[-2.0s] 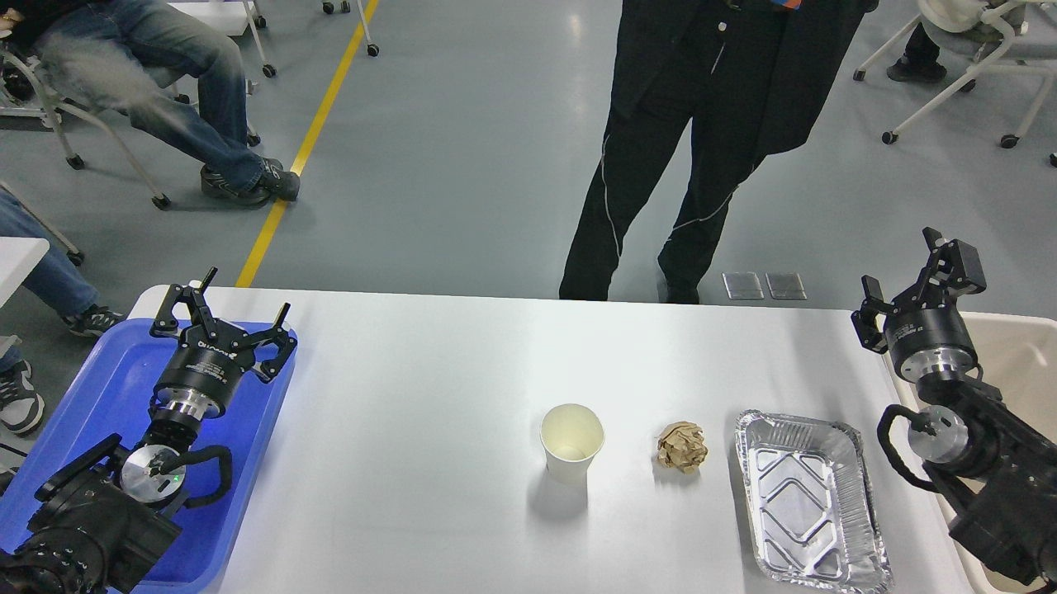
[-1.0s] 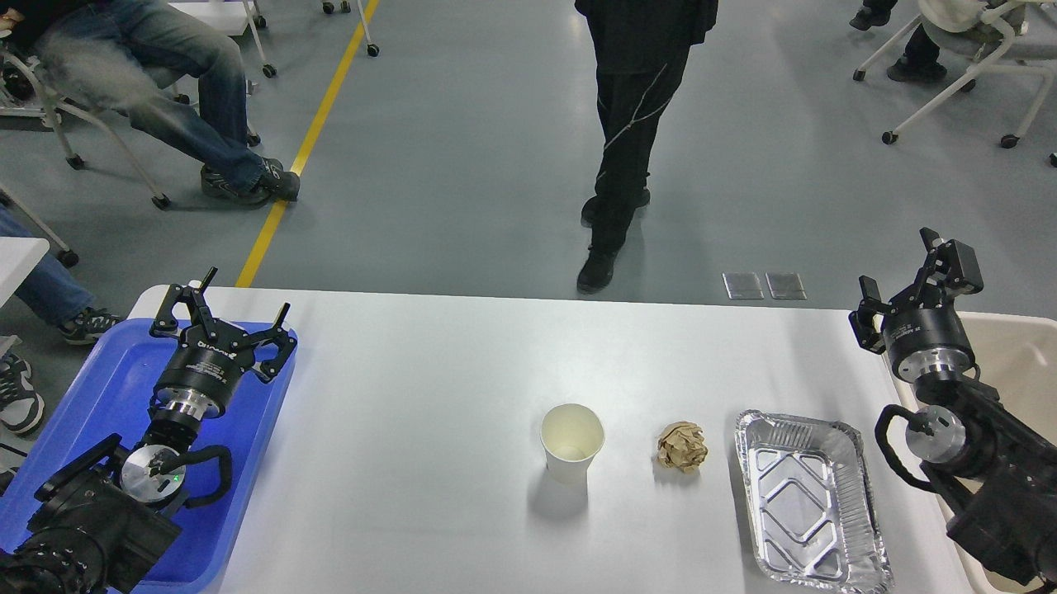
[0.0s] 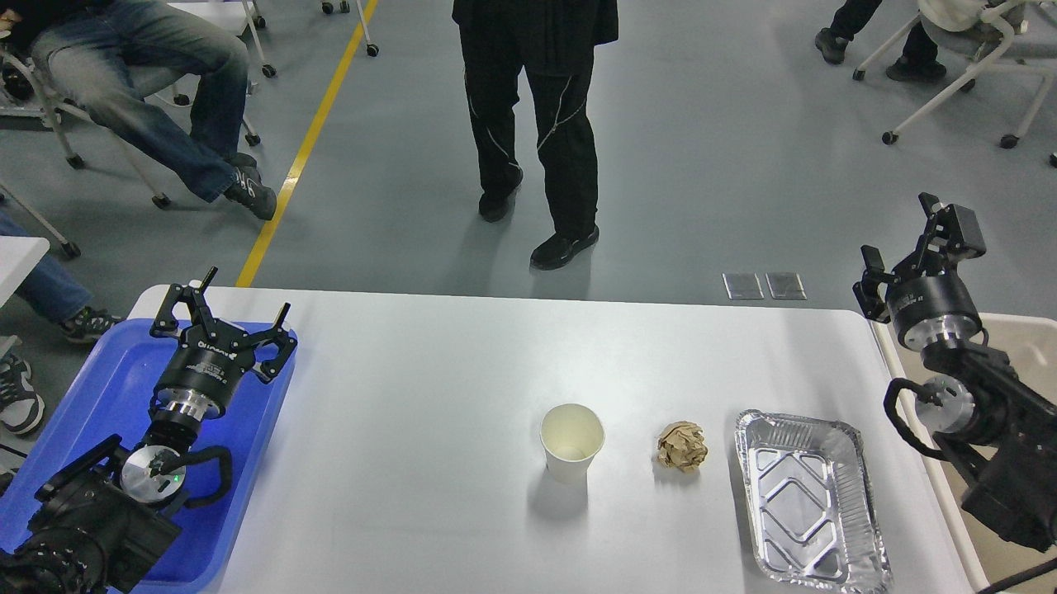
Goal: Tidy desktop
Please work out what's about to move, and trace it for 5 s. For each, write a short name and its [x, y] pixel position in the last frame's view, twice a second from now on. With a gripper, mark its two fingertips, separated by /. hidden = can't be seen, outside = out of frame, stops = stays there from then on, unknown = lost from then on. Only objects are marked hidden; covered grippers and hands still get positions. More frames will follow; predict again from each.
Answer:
white paper cup: [571, 442] [571, 442] [571, 442] [571, 442] [571, 442] [571, 442] [571, 442] [571, 442] [581, 445] [582, 428] [576, 358]
robot's right gripper: [941, 199]/[885, 245] [886, 138]/[866, 196] [781, 159]/[819, 193] [685, 240]/[737, 233] [604, 318]/[652, 296] [558, 381]/[605, 354] [556, 418]/[602, 393] [566, 430]/[602, 412] [582, 423]/[582, 423] [579, 417]/[579, 417] [579, 348]/[579, 348]

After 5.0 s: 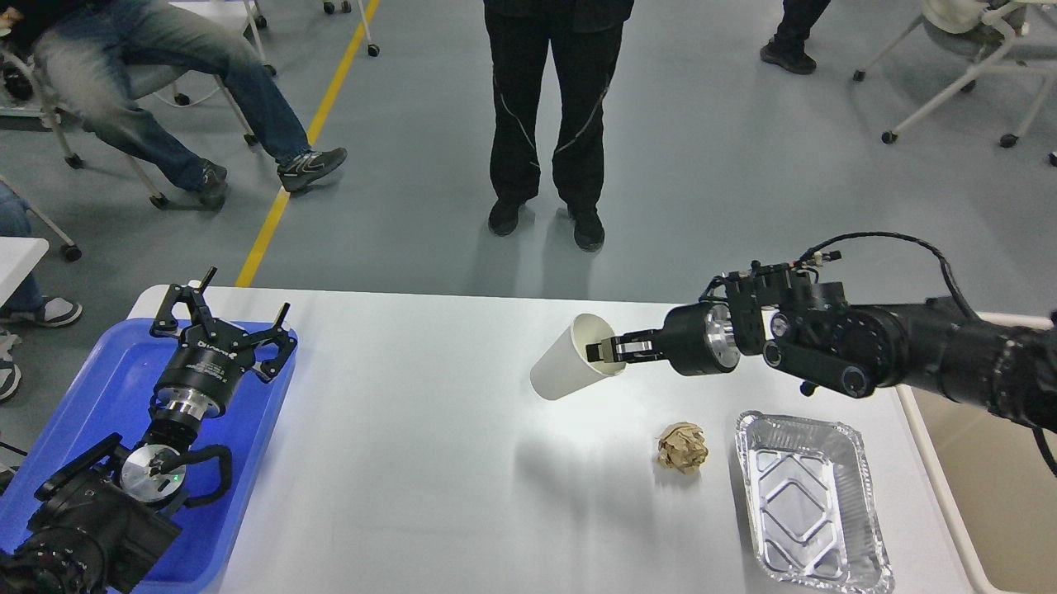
white paper cup: [576, 358] [596, 278] [669, 183] [886, 179] [1044, 216] hidden hidden hidden hidden hidden hidden
robot's right gripper: [579, 348]/[579, 348] [607, 254]/[607, 254] [670, 177]/[670, 177] [897, 164]/[897, 164] outside outside outside [1054, 450]/[1054, 450] [1031, 426]/outside outside outside

